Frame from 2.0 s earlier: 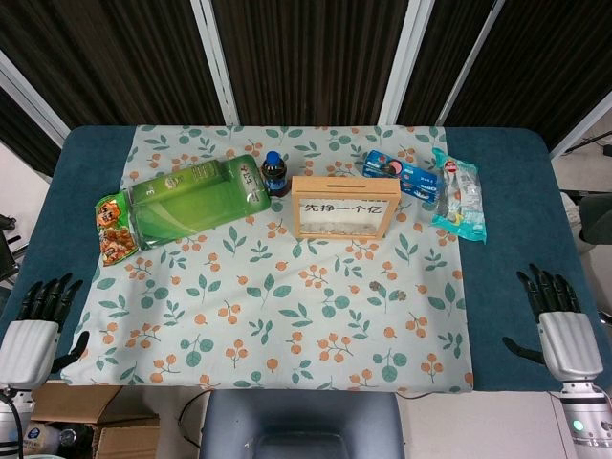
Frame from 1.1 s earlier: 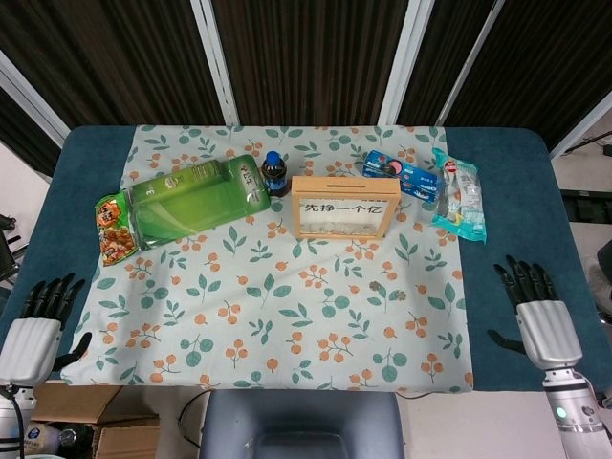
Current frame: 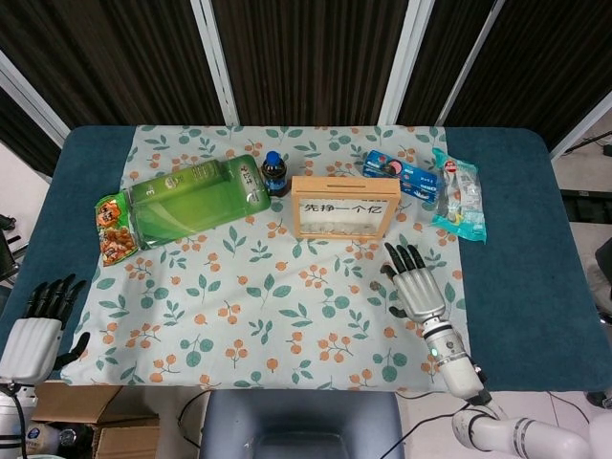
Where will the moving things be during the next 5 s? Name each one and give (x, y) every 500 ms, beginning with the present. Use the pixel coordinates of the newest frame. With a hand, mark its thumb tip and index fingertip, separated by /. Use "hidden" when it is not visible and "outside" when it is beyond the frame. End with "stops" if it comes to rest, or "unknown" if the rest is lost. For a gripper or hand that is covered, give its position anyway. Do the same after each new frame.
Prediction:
right robot hand: (391, 309)/(382, 271) (382, 305)/(378, 275) (378, 301)/(376, 278) (377, 297)/(375, 280) (377, 295)/(374, 281) (376, 294)/(374, 282) (376, 291)/(374, 283) (374, 292)/(372, 281) (373, 288)/(372, 282) (371, 284)/(371, 281) (368, 274)/(369, 270)

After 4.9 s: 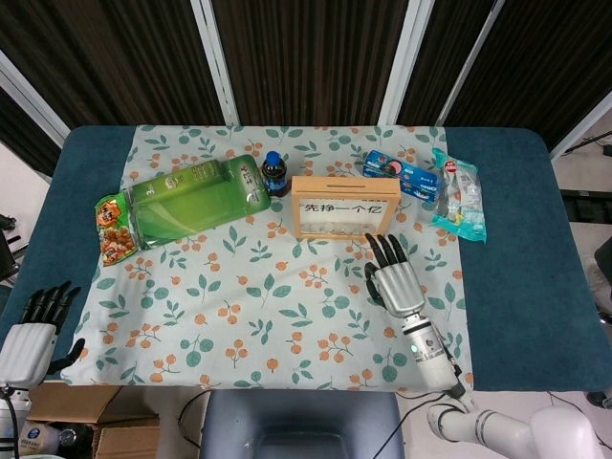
right robot hand: (368, 281)/(368, 277) (370, 228)/(371, 222) (358, 170)/(359, 166) (347, 178)/(348, 174) (344, 183)/(345, 179) (349, 184)/(344, 146) (374, 224)/(366, 177) (420, 287)/(415, 235) (417, 305)/(411, 264) (409, 308)/(407, 282) (405, 306)/(404, 289)

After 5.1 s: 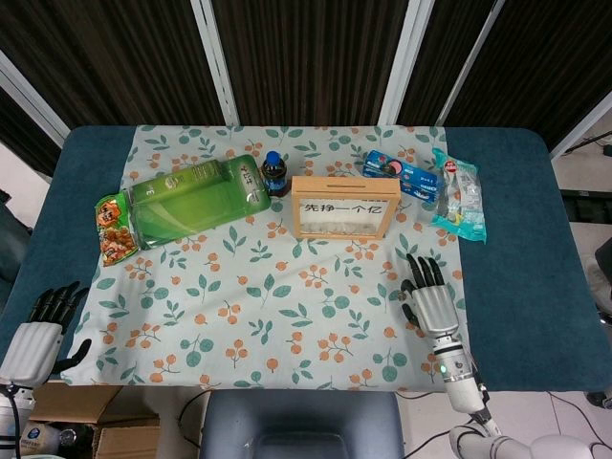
right robot hand: (404, 305)/(403, 290) (403, 303)/(401, 292) (404, 301)/(401, 293) (404, 300)/(401, 291) (404, 301)/(402, 294) (404, 304)/(404, 295) (400, 305)/(400, 295) (399, 302)/(400, 294) (401, 288)/(402, 283) (399, 244)/(401, 238) (362, 200)/(364, 195)

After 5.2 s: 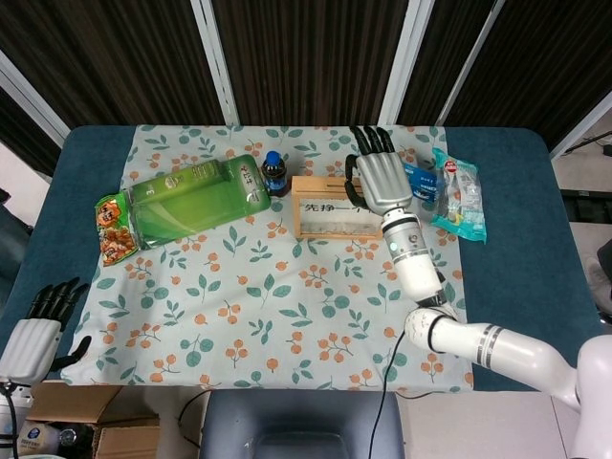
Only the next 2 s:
right robot hand: (347, 183)/(349, 178) (346, 185)/(348, 180) (344, 186)/(345, 181) (348, 185)/(339, 161) (418, 215)/(418, 158)

